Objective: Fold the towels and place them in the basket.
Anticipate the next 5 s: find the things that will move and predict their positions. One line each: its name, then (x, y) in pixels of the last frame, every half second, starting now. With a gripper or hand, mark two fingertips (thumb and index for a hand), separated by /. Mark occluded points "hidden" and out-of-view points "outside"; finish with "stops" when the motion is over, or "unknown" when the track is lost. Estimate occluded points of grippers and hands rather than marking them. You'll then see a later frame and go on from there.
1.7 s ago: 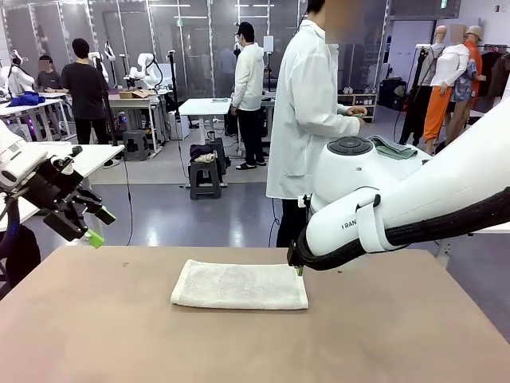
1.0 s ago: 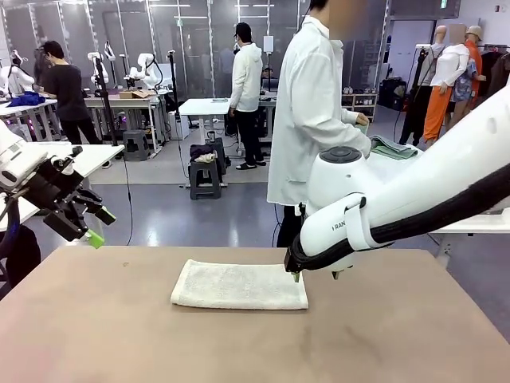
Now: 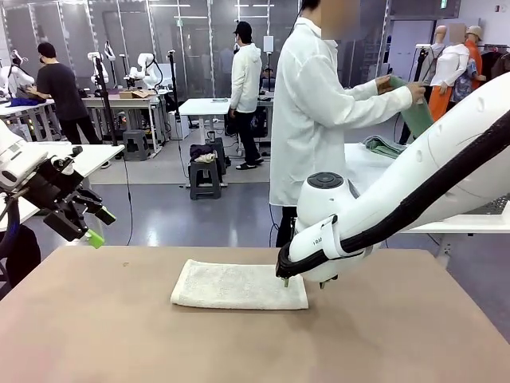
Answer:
white towel: (241, 286) (241, 286) (241, 286) (241, 286) (246, 285) (259, 285) (277, 282) (265, 283) (253, 282) (249, 282) (247, 282)
green towel: (416, 114) (394, 148) (379, 167) (375, 165) (374, 165) (377, 168) hidden hidden hidden hidden hidden
hand on the left: (422, 85)/(426, 91) (391, 138)/(390, 145) (375, 168)/(373, 175) (381, 162)/(382, 168) (389, 161)/(392, 166) (399, 167)/(403, 173) (399, 165)/(402, 172) outside outside outside outside
robot's right gripper: (320, 287)/(289, 284) (316, 287)/(292, 284) (310, 287)/(292, 285) (302, 285)/(294, 284) (297, 285)/(295, 285) (308, 281)/(306, 281) (332, 262)/(330, 262) (286, 263)/(284, 263) (243, 270)/(241, 270) (235, 267)/(230, 267) (237, 263)/(218, 260)

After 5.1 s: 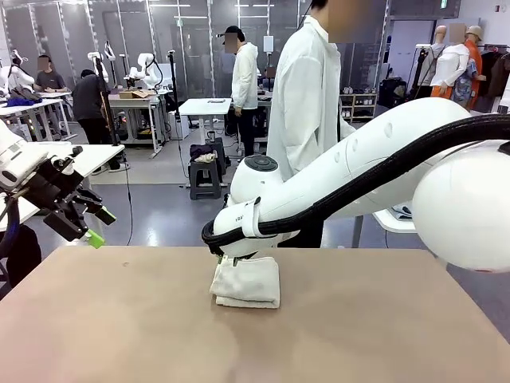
robot's right gripper: (238, 262)/(217, 258) (271, 256)/(243, 250) (293, 261)/(263, 253) (293, 261)/(263, 253) (293, 261)/(263, 253) (293, 264)/(263, 256) (292, 284)/(263, 276) (292, 285)/(267, 278) (284, 288)/(264, 283) (274, 287)/(270, 286) (272, 286)/(271, 286)

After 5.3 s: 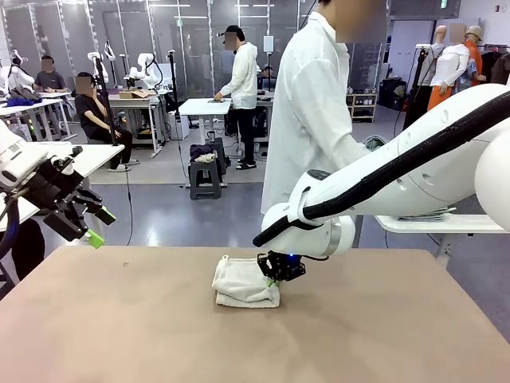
white towel: (247, 282) (280, 289) (367, 277) (379, 273) (391, 270) stops
light blue towel: (390, 147) (390, 147) (390, 147) (390, 147) (390, 147) (390, 147) (389, 146) (371, 150) (348, 156) (326, 161) (281, 180)
hand on the left: outside outside (325, 212)/(316, 219) (329, 215)/(320, 221) (332, 217)/(325, 223) (328, 210)/(319, 216) (333, 192)/(323, 198) (331, 174)/(323, 180) (328, 155)/(321, 163) (324, 137)/(319, 145) (269, 151)/(265, 157)
hand on the right: outside outside outside outside outside (362, 132)/(364, 136) (373, 134)/(378, 137) (363, 131)/(367, 135) (346, 127)/(350, 132) (329, 124)/(333, 130) (299, 145)/(303, 150)
robot's right gripper: (272, 286)/(271, 286) (310, 280)/(308, 280) (388, 260)/(387, 260) (406, 257)/(405, 257) (419, 261)/(412, 260) (429, 259)/(405, 254) (422, 220)/(392, 218) (425, 169)/(386, 169) (434, 171)/(394, 171) stops

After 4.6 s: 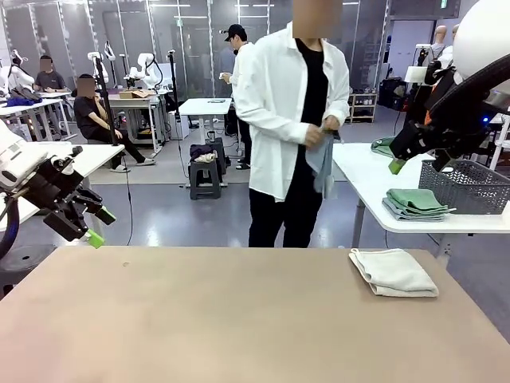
light blue towel: (321, 162) (271, 184) (244, 206) (235, 250) (228, 311) (227, 331) (229, 316) (229, 311) stops
hand on the left: (323, 133)/(319, 141) (256, 155)/(251, 161) (211, 175)/(206, 179) (186, 203)/(182, 210) (167, 238)/(162, 249) (174, 264)/(174, 277) (178, 258)/(180, 270) (196, 252)/(196, 263) (218, 248)/(217, 257) (241, 244)/(237, 251) (292, 227)/(285, 231)
hand on the right: (325, 123)/(329, 129) (293, 151)/(297, 155) (278, 178)/(282, 181) (288, 213)/(292, 220) (306, 255)/(310, 267) (296, 278)/(300, 288) (287, 269)/(292, 277) outside outside outside outside
robot's left gripper: (100, 245)/(112, 223) (100, 245)/(112, 223) (100, 245)/(112, 223) (100, 245)/(112, 223) (100, 245)/(112, 223) (100, 245)/(112, 223) (100, 245)/(112, 223) (100, 245)/(112, 223) (115, 248)/(128, 223) (138, 285)/(150, 256) (134, 297)/(142, 268)
robot's right gripper: (433, 170)/(393, 170) (433, 170)/(393, 170) (433, 170)/(393, 170) (433, 170)/(393, 170) (433, 170)/(393, 170) (433, 170)/(393, 170) (433, 170)/(393, 170) (431, 171)/(392, 171) (380, 190)/(349, 198) (312, 242)/(299, 265) (303, 256)/(299, 288)

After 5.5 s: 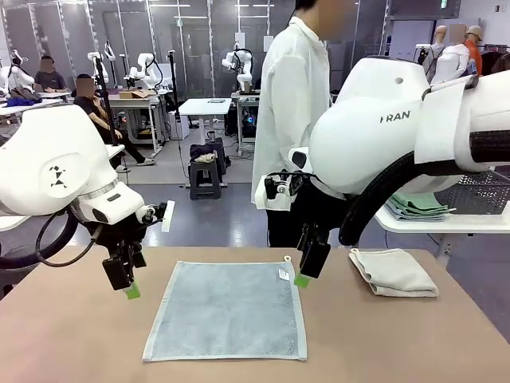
green towel: hidden hidden (387, 148) (368, 152) (359, 154) (366, 136) (409, 125) (408, 147) (390, 172) stops
hand on the left: outside outside outside (368, 145)/(367, 152) (371, 133)/(372, 139) (385, 143)/(382, 152) (415, 112)/(413, 120) (406, 137)/(403, 145) (384, 172)/(379, 180) (381, 165)/(377, 172) (405, 157)/(404, 164)
hand on the right: outside outside (375, 129)/(380, 127) (366, 117)/(370, 122) (363, 111)/(367, 116) (370, 96)/(374, 101) (386, 90)/(390, 96) outside outside outside outside
robot's left gripper: (134, 297)/(143, 268) (135, 330)/(150, 295) (122, 360)/(141, 321) (133, 365)/(152, 327) (143, 365)/(160, 328) (143, 365)/(160, 328) (140, 376)/(154, 337) (139, 377)/(153, 338) (144, 380)/(156, 341) (148, 378)/(158, 346) (147, 370)/(156, 342)
robot's right gripper: (302, 254)/(298, 286) (307, 295)/(312, 334) (312, 326)/(320, 367) (307, 336)/(309, 377) (305, 337)/(307, 379) (305, 337)/(307, 379) (303, 339)/(306, 381) (295, 340)/(297, 381) (297, 342)/(298, 381) (299, 345)/(300, 380) (300, 344)/(302, 374)

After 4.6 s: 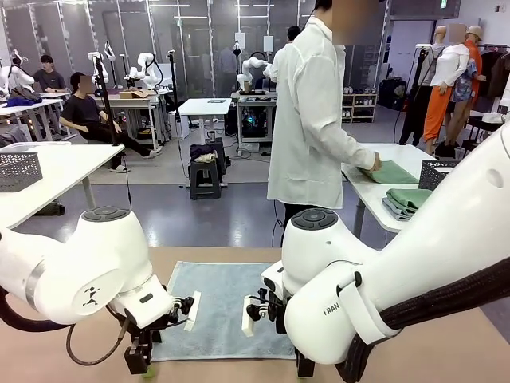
light blue towel: (229, 311) (229, 311) (229, 311) (230, 310) (230, 310) (230, 309) (230, 306) (230, 295) stops
green towel: (388, 171) (390, 170) (391, 171) (392, 170) (393, 170) (383, 163) (375, 158) (375, 158) (375, 160) (377, 165) (376, 166)
hand on the left: (380, 164)/(376, 171) (411, 155)/(410, 162) (419, 163)/(415, 170) (406, 164)/(401, 172) (393, 164)/(387, 174) (377, 167)/(371, 176) (363, 169)/(358, 177) (360, 167)/(357, 173) outside outside (354, 169)/(351, 176)
hand on the right: outside outside outside outside (375, 150)/(379, 154) (369, 142)/(373, 146) (366, 136)/(371, 141) (373, 143)/(383, 145) (379, 150)/(391, 151) (380, 159)/(391, 160) (375, 162)/(383, 163)
robot's left gripper: (148, 378)/(158, 345) (148, 368)/(155, 343) (150, 366)/(156, 346) (152, 360)/(157, 345) (152, 352)/(153, 350) (152, 352)/(153, 350) (157, 346)/(158, 343) (153, 311)/(154, 308) (150, 310)/(151, 307) (154, 292)/(155, 289) (160, 277)/(160, 275)
robot's right gripper: (299, 345)/(301, 379) (300, 346)/(301, 372) (300, 346)/(301, 368) (299, 350)/(299, 360) (298, 352)/(298, 354) (298, 352)/(298, 353) (295, 341)/(296, 342) (303, 317)/(303, 318) (302, 315)/(302, 316) (293, 299)/(293, 300) (286, 287)/(286, 288)

